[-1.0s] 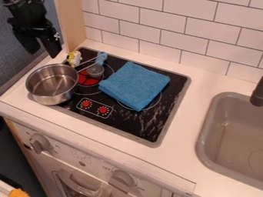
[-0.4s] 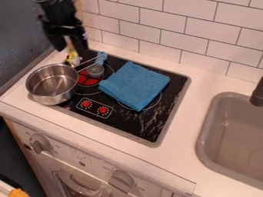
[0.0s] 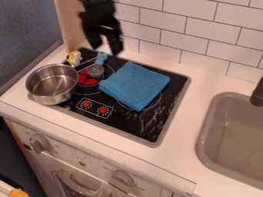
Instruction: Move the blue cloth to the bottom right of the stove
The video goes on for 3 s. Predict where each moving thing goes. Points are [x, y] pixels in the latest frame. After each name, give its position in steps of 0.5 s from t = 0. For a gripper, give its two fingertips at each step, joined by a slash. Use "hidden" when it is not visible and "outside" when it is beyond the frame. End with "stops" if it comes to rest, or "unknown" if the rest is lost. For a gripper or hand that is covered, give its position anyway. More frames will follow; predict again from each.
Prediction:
blue cloth: [134, 86] [134, 86] [134, 86] [134, 88] [134, 99] [138, 117] [141, 132]
black robot gripper: [95, 49]/[115, 56] [126, 60]/[144, 70] [132, 72]/[149, 84] [132, 79]/[149, 93] [130, 89]/[150, 104] [135, 106]/[156, 123] [139, 118]/[160, 137]

